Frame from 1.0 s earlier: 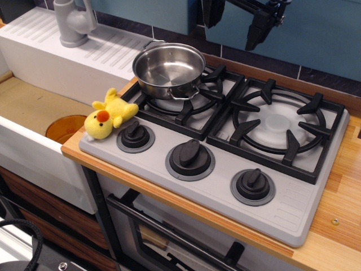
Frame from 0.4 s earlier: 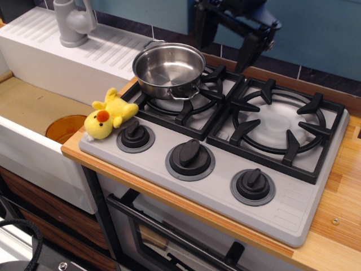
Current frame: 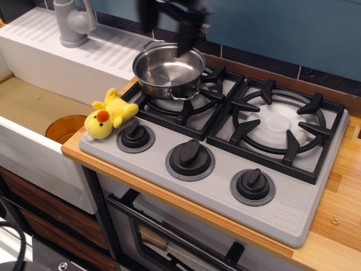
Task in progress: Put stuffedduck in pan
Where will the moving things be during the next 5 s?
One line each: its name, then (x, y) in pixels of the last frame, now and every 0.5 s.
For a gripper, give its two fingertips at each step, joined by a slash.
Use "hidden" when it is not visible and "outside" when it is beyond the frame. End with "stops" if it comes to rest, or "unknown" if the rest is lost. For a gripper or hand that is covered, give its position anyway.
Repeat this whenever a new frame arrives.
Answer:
yellow stuffed duck: (109, 116) (109, 116) (109, 116) (106, 114) (102, 112) (103, 105) (111, 49) (142, 30) (169, 20) (170, 58) (170, 66)
black robot gripper: (146, 33)/(180, 56) (115, 57)/(147, 82) (87, 88)/(117, 112) (90, 101)/(113, 122) (92, 114)/(109, 131) (91, 107)/(107, 123) (99, 53)/(116, 67) (130, 35)/(147, 48) (156, 26)/(174, 40) (150, 11)/(179, 33) (159, 12)/(191, 36)

